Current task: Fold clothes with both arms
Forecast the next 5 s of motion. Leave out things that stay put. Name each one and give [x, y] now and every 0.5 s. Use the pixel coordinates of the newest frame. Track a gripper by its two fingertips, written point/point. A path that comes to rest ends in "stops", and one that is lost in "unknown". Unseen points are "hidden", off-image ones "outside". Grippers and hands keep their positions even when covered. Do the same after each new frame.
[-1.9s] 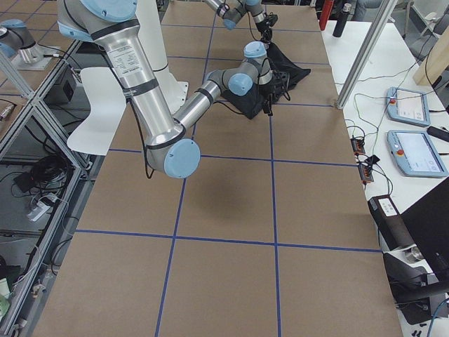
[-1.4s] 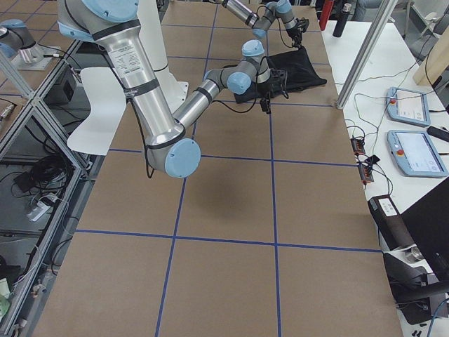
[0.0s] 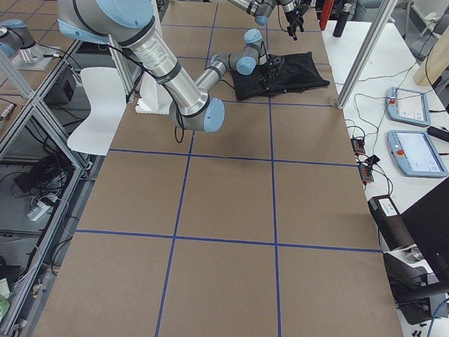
black garment: [279, 75] [279, 75] [279, 75] [279, 75] [279, 75] [279, 75] [278, 76] [275, 78] [271, 80] [268, 82] [265, 85]
robot's right gripper: [275, 79]/[269, 91] [273, 81]/[267, 92] [270, 84]/[266, 92] [270, 86]/[266, 94] [270, 89]/[266, 96] [269, 91]/[267, 96] [268, 92]/[267, 94] [267, 90]/[267, 90] [262, 89]/[262, 89] [247, 99]/[247, 100] [250, 97]/[248, 101]

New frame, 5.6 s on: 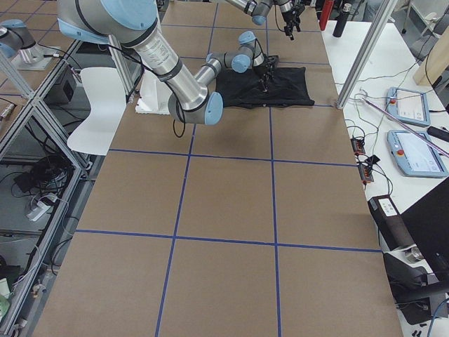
robot's right gripper: [272, 83]/[267, 94] [280, 88]/[276, 95] [278, 89]/[276, 94] [276, 90]/[274, 94] [277, 91]/[277, 91] [278, 98]/[278, 98] [272, 108]/[272, 108] [271, 95]/[270, 102] [255, 90]/[253, 98] [250, 96]/[250, 100] [251, 99]/[251, 101]

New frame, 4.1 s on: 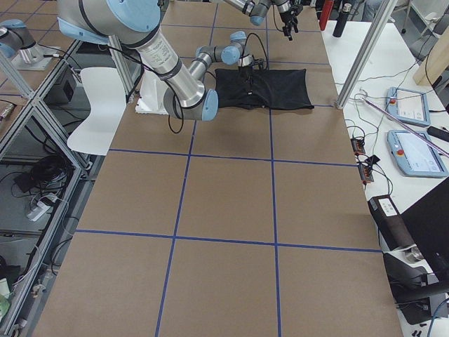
robot's left gripper: [296, 34]/[291, 41] [296, 34]/[290, 41] [296, 34]/[290, 41] [296, 34]/[290, 41] [296, 34]/[290, 41] [295, 34]/[291, 41] [279, 47]/[275, 50] [246, 63]/[244, 64] [223, 72]/[222, 73] [219, 75]/[219, 76] [219, 77]/[219, 78]
robot's right gripper: [252, 91]/[251, 98] [250, 97]/[250, 101] [251, 100]/[251, 101] [252, 99]/[252, 99] [248, 109]/[248, 109] [243, 107]/[243, 110] [241, 88]/[238, 99] [231, 87]/[226, 100] stops

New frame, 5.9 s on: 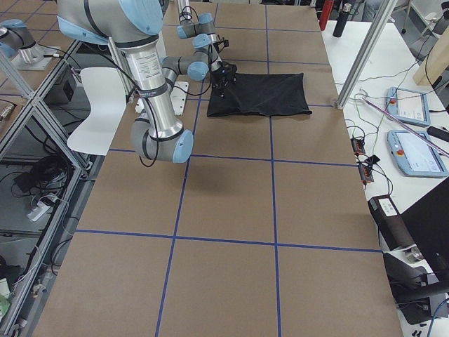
black garment: [257, 95] [257, 95] [257, 95] [257, 95] [257, 95] [257, 95] [258, 94] [258, 94] [254, 93] [238, 92] [230, 92]
robot's left gripper: [219, 77]/[219, 77] [219, 77]/[219, 77] [219, 77]/[219, 77] [219, 77]/[219, 77] [219, 77]/[219, 77] [219, 77]/[219, 77] [219, 77]/[219, 77] [219, 77]/[219, 77] [218, 76]/[218, 76] [211, 63]/[211, 63] [203, 52]/[203, 51]
robot's right gripper: [234, 86]/[225, 98] [228, 91]/[219, 101] [224, 97]/[216, 106] [225, 98]/[217, 107] [224, 101]/[218, 109] [224, 102]/[218, 110] [225, 102]/[218, 109] [223, 103]/[223, 104] [226, 101]/[225, 101] [212, 94]/[212, 94] [191, 80]/[190, 80]

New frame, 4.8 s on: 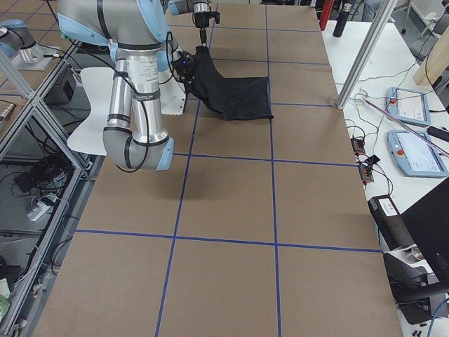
black garment: [229, 91] [232, 93] [234, 95] [236, 97] [241, 98] [245, 98] [250, 99] stops
robot's left gripper: [205, 53]/[205, 53] [205, 56]/[205, 56] [218, 62]/[218, 62] [236, 66]/[236, 66] [252, 72]/[252, 73] [258, 76]/[258, 76] [260, 75]/[260, 75] [265, 66]/[264, 69] [271, 47]/[268, 53] [270, 22]/[265, 30] [266, 5]/[260, 13]
robot's right gripper: [194, 85]/[194, 85] [198, 80]/[197, 80] [219, 81]/[219, 81] [239, 86]/[239, 86] [254, 91]/[254, 91] [259, 96]/[259, 96] [263, 99]/[262, 99] [271, 95]/[264, 104] [276, 99]/[270, 111] [267, 127]/[266, 141] [249, 171]/[252, 191]

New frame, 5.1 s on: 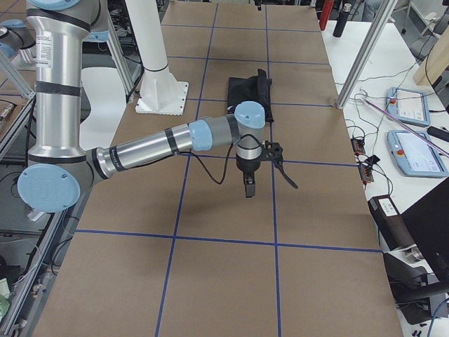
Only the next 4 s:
robot's left gripper: [264, 3]/[259, 11] outside outside stops
robot's right gripper: [246, 176]/[249, 196] [214, 209]/[215, 233] [215, 207]/[215, 231] [218, 205]/[217, 229] stops

